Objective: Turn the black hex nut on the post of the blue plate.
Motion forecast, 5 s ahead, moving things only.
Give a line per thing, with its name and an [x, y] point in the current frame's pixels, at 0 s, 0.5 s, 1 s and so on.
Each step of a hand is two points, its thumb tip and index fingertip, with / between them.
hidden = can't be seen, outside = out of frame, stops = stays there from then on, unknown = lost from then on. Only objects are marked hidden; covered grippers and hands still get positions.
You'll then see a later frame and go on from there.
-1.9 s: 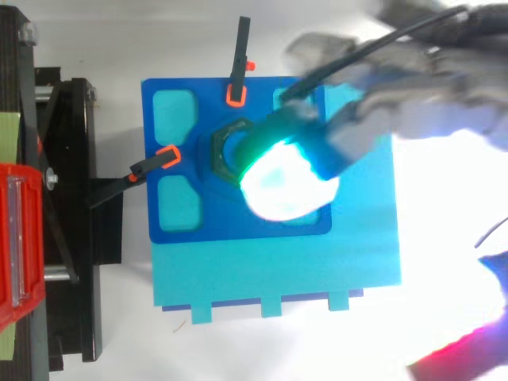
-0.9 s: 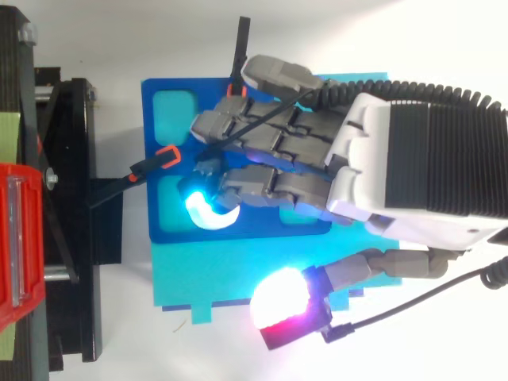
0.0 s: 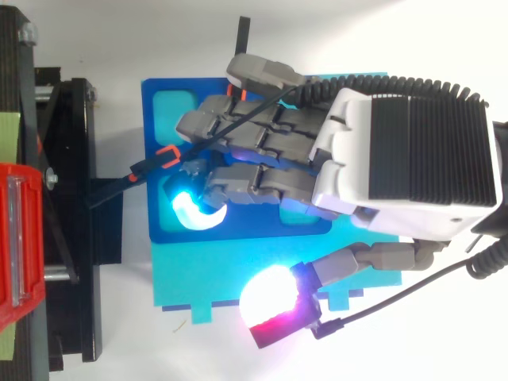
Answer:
five-fingered robot hand: [264, 301]/[195, 210] [267, 288]/[195, 204] [274, 260]/[199, 185] [282, 233]/[202, 167] [294, 191]/[214, 123] [293, 174]/[215, 101] [249, 250]/[177, 167] [245, 281]/[187, 202] [262, 246]/[201, 174] [281, 189]/[213, 122] [285, 173]/[219, 103]

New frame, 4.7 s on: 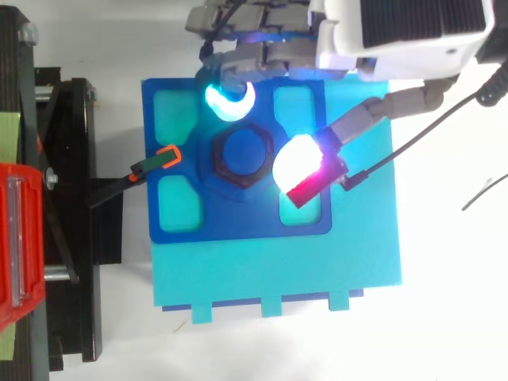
five-fingered robot hand: [294, 167]/[229, 102] [279, 177]/[212, 104] [267, 205]/[201, 128] [256, 244]/[195, 164] [251, 267]/[192, 187] [255, 264]/[197, 188] [266, 231]/[205, 159] [277, 197]/[214, 130] [282, 178]/[217, 113] [264, 216]/[199, 144] [245, 253]/[181, 176]

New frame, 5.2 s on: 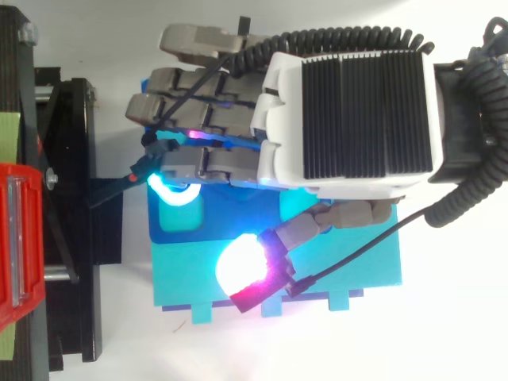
five-fingered robot hand: [238, 268]/[174, 189] [243, 254]/[182, 178] [252, 231]/[190, 160] [264, 202]/[196, 134] [264, 196]/[195, 124] [248, 216]/[186, 140] [224, 266]/[172, 187] [224, 286]/[174, 209] [231, 280]/[182, 207] [242, 260]/[193, 189] [255, 218]/[195, 152]

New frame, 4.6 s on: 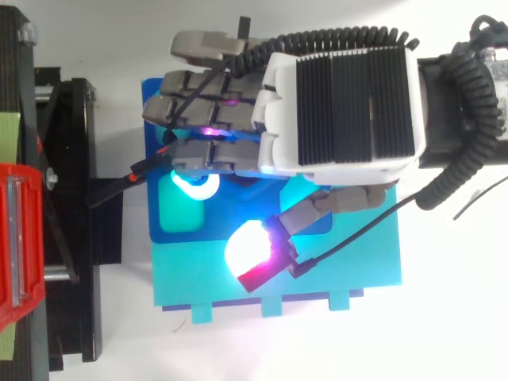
black hex nut: [244, 154] [245, 155] [244, 155] [243, 155] [242, 155] [242, 155] [236, 155] [232, 155] hidden hidden [240, 155]
five-fingered robot hand: [245, 252]/[195, 184] [257, 210]/[195, 144] [272, 180]/[209, 117] [247, 209]/[181, 138] [225, 239]/[157, 161] [224, 263]/[151, 184] [236, 254]/[151, 185] [246, 249]/[155, 187] [251, 253]/[176, 190] [256, 245]/[185, 186] [255, 218]/[185, 169]

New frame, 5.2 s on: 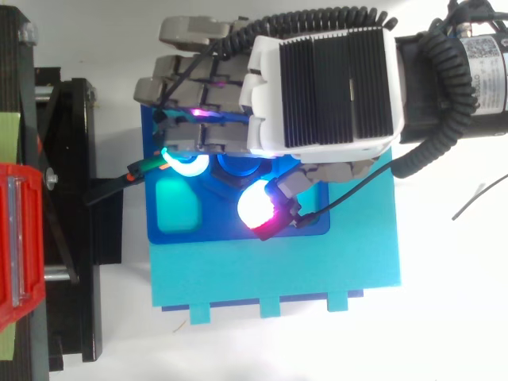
five-fingered robot hand: [255, 207]/[185, 162] [256, 207]/[186, 161] [249, 229]/[158, 167] [320, 228]/[216, 143] [392, 227]/[275, 119] [456, 227]/[338, 98] [493, 229]/[419, 89] [506, 225]/[460, 78] stops

